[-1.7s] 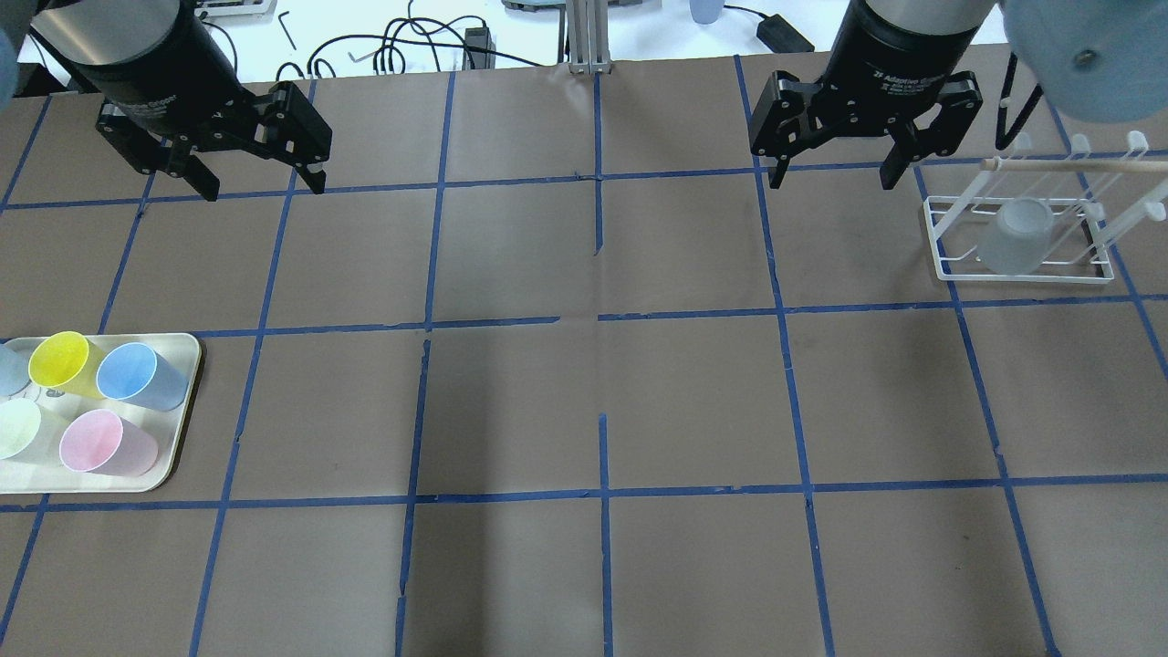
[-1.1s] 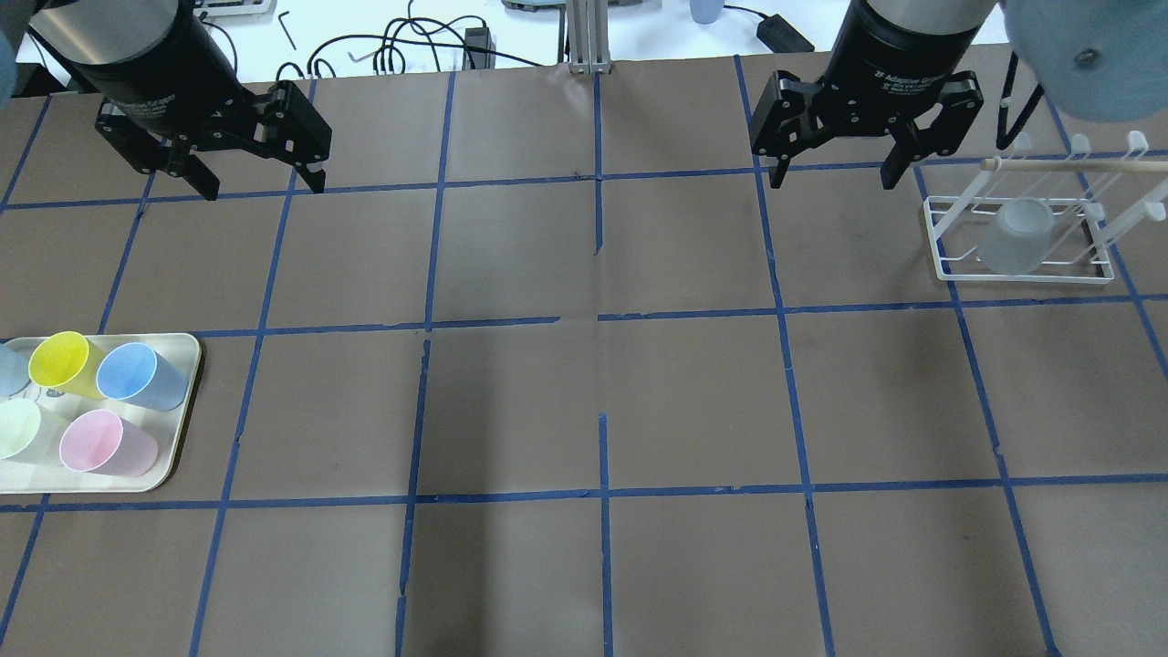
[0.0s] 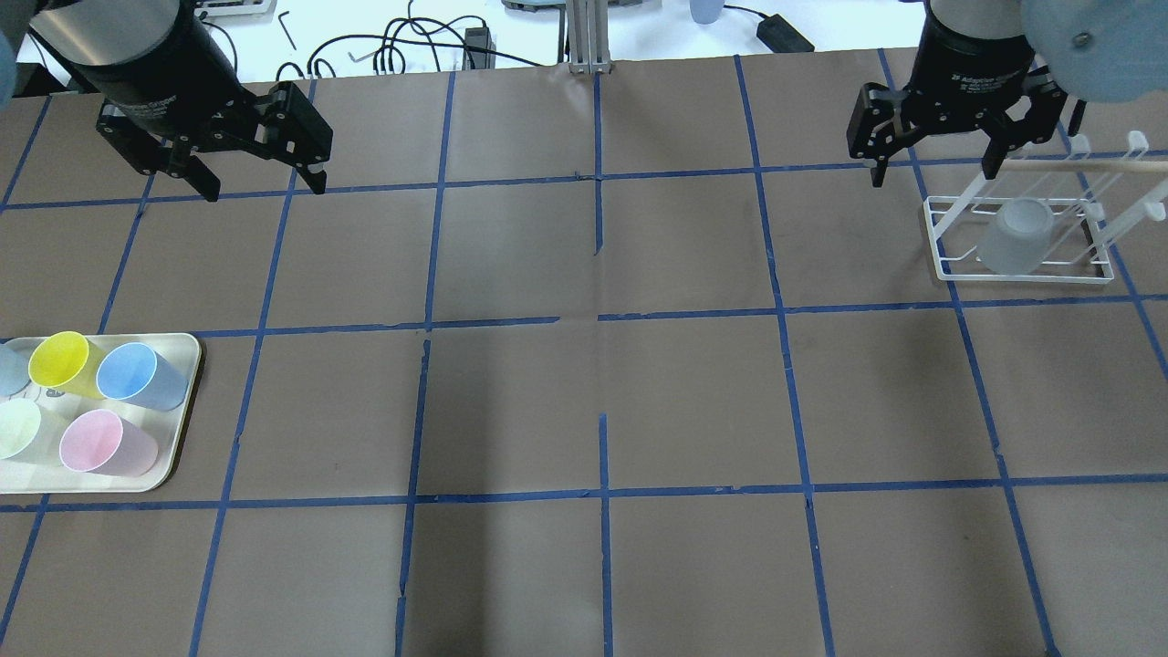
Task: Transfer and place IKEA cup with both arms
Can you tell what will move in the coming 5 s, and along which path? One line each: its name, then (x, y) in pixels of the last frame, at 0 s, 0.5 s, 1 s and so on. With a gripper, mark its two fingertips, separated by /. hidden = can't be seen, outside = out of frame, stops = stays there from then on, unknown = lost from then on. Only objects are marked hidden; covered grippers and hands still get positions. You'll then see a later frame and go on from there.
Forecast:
white plastic cup: (1015, 235) (1015, 235) (1015, 235) (1015, 235) (1015, 235) (1022, 234) (1034, 232) (1047, 230) (990, 216) (915, 199) (841, 181)
robot's right gripper: (878, 178)/(980, 171) (915, 180)/(1008, 164) (947, 187)/(1029, 165) (970, 229)/(1047, 208) (975, 239)/(1053, 220) (981, 236)/(1046, 220) (988, 236)/(1042, 222) (1010, 224)/(1069, 210) (1033, 204)/(1099, 189) (978, 186)/(1040, 184) (844, 162)/(886, 196)

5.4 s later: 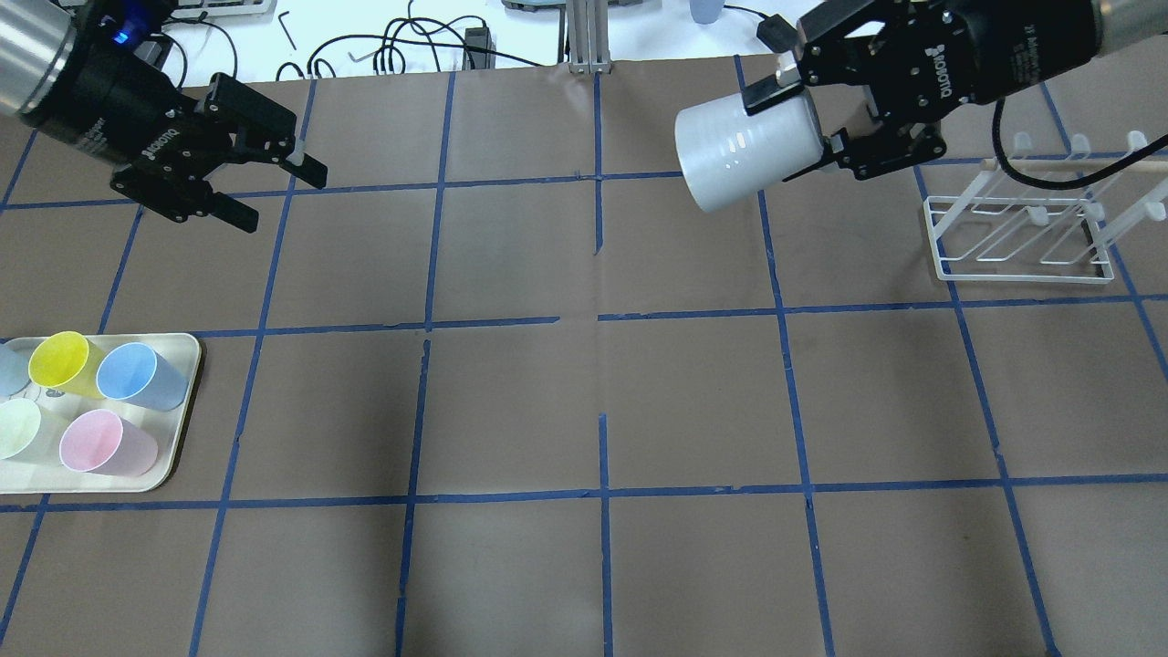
white plastic cup: (748, 148) (641, 82) (571, 71) (538, 89) stops
robot's left gripper: (257, 223)/(322, 182) (357, 224)/(394, 160) (418, 204)/(433, 124) (494, 187)/(486, 91) (502, 197)/(491, 100) (513, 208)/(496, 112) (519, 189)/(497, 92) (543, 181)/(521, 86) (553, 168)/(538, 98) (553, 155)/(541, 95) (554, 133)/(550, 110)
robot's right gripper: (747, 106)/(778, 167) (638, 21)/(657, 115) (574, 14)/(596, 115) (542, 31)/(568, 132) stops

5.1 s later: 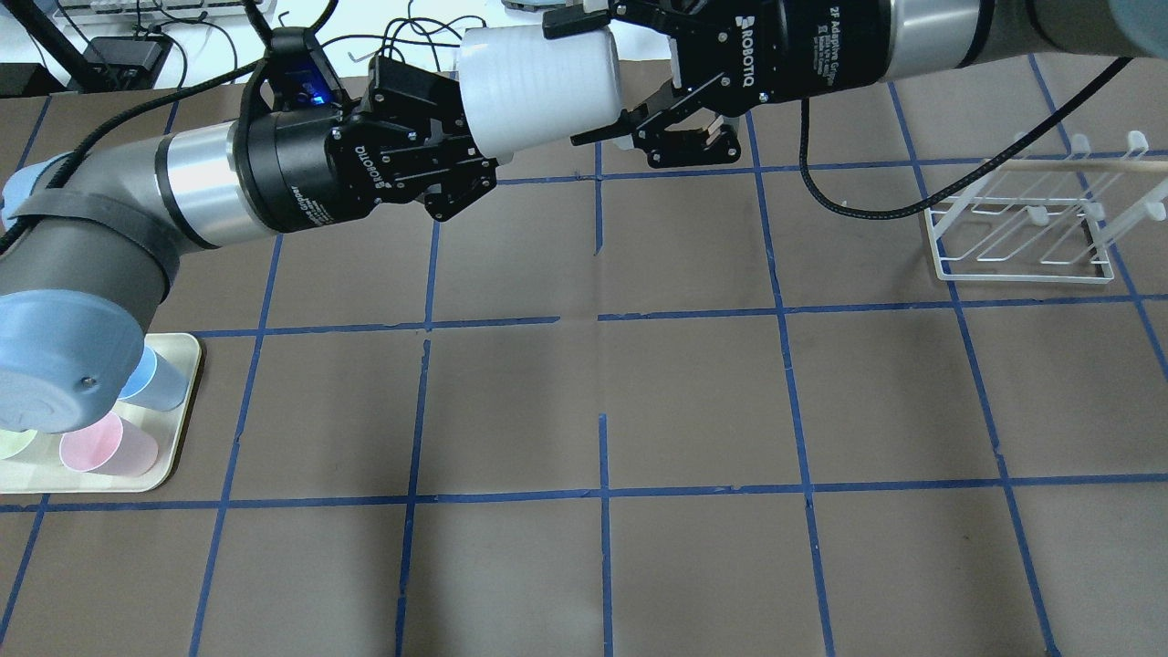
white plastic cup: (538, 88) (553, 86) (550, 88) (527, 126) (442, 222) (274, 289) (175, 316) hidden hidden hidden hidden
robot's left gripper: (554, 131)/(550, 112) (553, 125)/(552, 120) (549, 127)/(548, 123) (520, 159)/(520, 155) (433, 247)/(435, 245) (252, 310)/(255, 309) (55, 326)/(58, 326) outside outside outside outside
robot's right gripper: (543, 31)/(567, 128) (552, 2)/(586, 142) outside/(639, 104) (724, 38)/(784, 124) (847, 133)/(939, 161) (863, 175)/(972, 182) (805, 177)/(910, 182) (791, 175)/(891, 179) stops

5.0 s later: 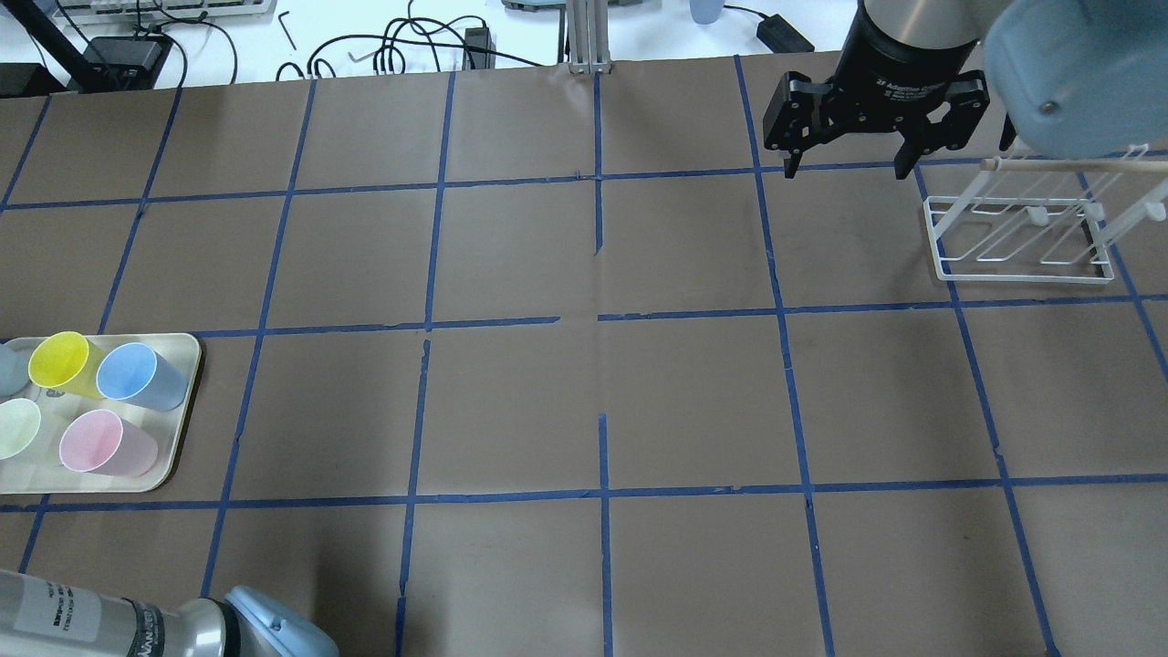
robot's left gripper: outside outside outside outside outside outside outside/(32, 235) (114, 217)/(204, 201) (229, 227)/(327, 216) (245, 216)/(344, 213) (228, 209)/(324, 204)

